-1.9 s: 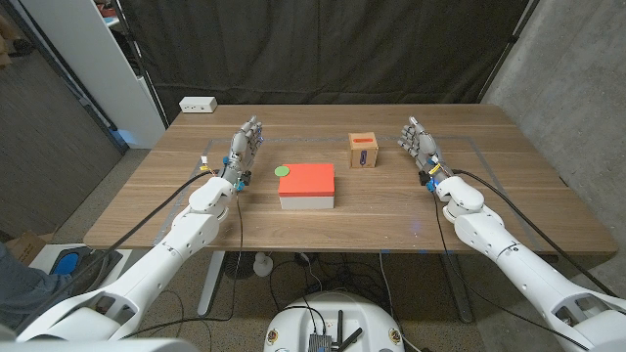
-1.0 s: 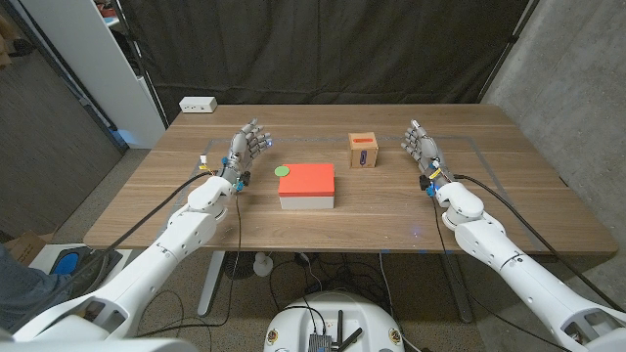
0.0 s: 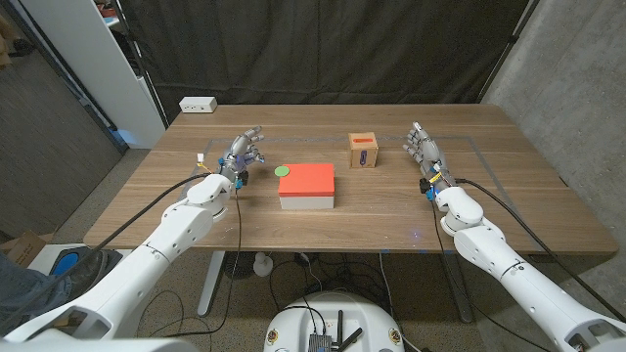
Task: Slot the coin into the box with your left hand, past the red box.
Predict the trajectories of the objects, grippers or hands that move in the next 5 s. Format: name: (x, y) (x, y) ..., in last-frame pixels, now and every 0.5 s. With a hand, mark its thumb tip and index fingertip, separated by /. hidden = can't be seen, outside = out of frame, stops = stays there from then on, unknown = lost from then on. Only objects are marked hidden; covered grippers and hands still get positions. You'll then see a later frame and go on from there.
left robot hand: (260, 127)/(263, 137) (256, 132)/(261, 140) (254, 137)/(258, 145) (253, 146)/(255, 152) (255, 155)/(257, 161) (256, 165)/(258, 171) (263, 165)/(265, 174) (265, 165)/(268, 174) (267, 165)/(270, 174) (272, 166)/(274, 175) (275, 167)/(276, 175)
right robot hand: (415, 123)/(410, 131) (412, 123)/(408, 131) (410, 126)/(406, 133) (412, 127)/(408, 135) (419, 128)/(414, 135) (425, 126)/(420, 134) (430, 130)/(424, 137) (433, 133)/(428, 140) (436, 135)/(431, 142) stops

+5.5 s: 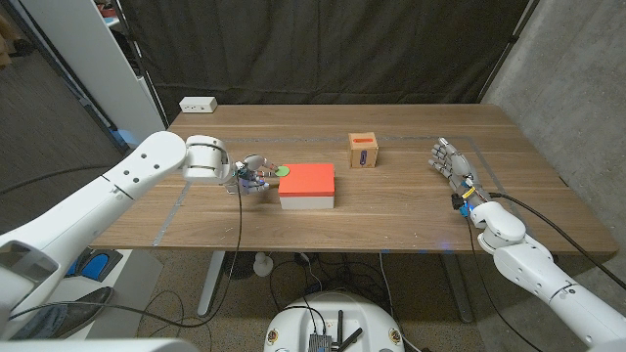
green coin: (282, 171) (282, 171) (282, 171) (282, 171) (282, 171) (282, 171) (283, 170) (283, 169) (282, 164) (281, 155) (286, 143)
left robot hand: (277, 168)/(278, 175) (276, 168)/(278, 174) (275, 168)/(278, 174) (274, 167)/(278, 173) (274, 168)/(278, 173) (278, 169)/(279, 174) (279, 171)/(280, 174) (279, 170)/(280, 173) (278, 166)/(279, 169) (278, 157)/(278, 160) (283, 145)/(282, 147)

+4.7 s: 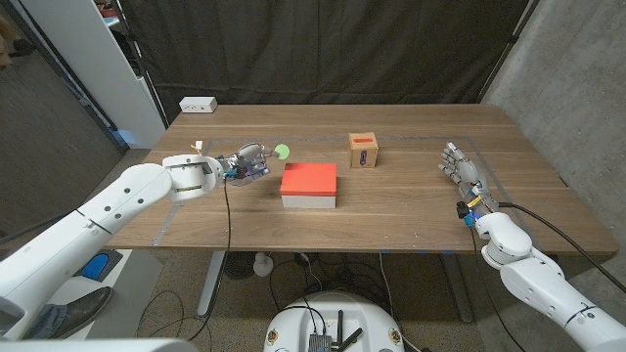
green coin: (282, 152) (289, 137) (299, 126) (313, 118) (327, 111) (339, 108) (347, 107) (352, 110) hidden hidden hidden
left robot hand: (279, 154)/(278, 156) (286, 139)/(285, 141) (296, 128)/(295, 130) (310, 118)/(309, 121) (324, 110)/(322, 113) (337, 106)/(334, 109) (348, 103)/(343, 106) (355, 105)/(350, 107) (358, 110)/(353, 111) (360, 115)/(356, 115) (362, 121)/(358, 119)
right robot hand: (449, 144)/(444, 150) (452, 144)/(446, 150) (454, 144)/(449, 150) (457, 144)/(451, 150) (459, 146)/(453, 152) (461, 147)/(455, 153) (462, 149)/(457, 155) stops

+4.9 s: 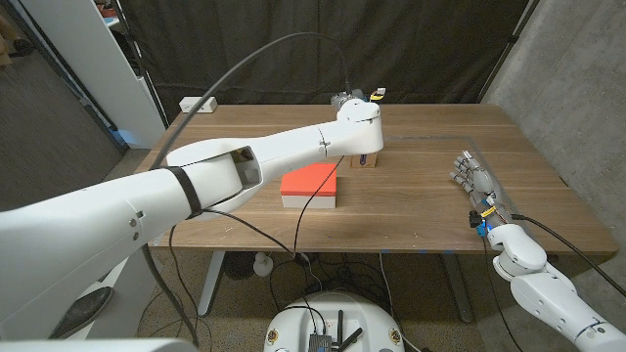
left robot hand: (362, 119)/(358, 118) (363, 126)/(360, 124) (364, 130)/(361, 127) (363, 133)/(361, 130) (363, 134)/(361, 131) stops

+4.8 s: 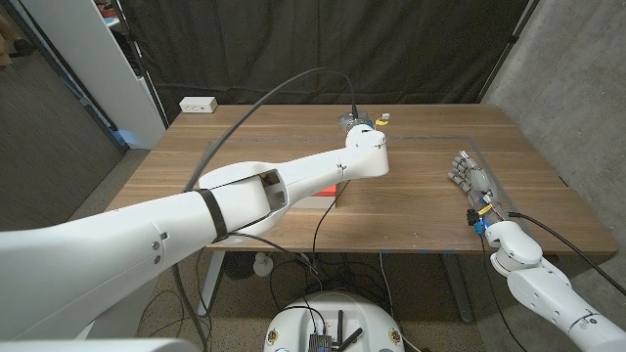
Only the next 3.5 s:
left robot hand: (364, 139)/(362, 135) (366, 139)/(361, 134) (365, 134)/(358, 129) (363, 124)/(355, 120) (356, 112)/(347, 108) (336, 109)/(328, 104) (308, 113)/(301, 106) (291, 115)/(286, 108)
right robot hand: (462, 152)/(456, 157) (462, 152)/(456, 157) (462, 149)/(457, 155) (463, 147)/(458, 153) (460, 145)/(454, 151) (451, 143)/(445, 150) (439, 140)/(434, 148) (432, 139)/(427, 147)

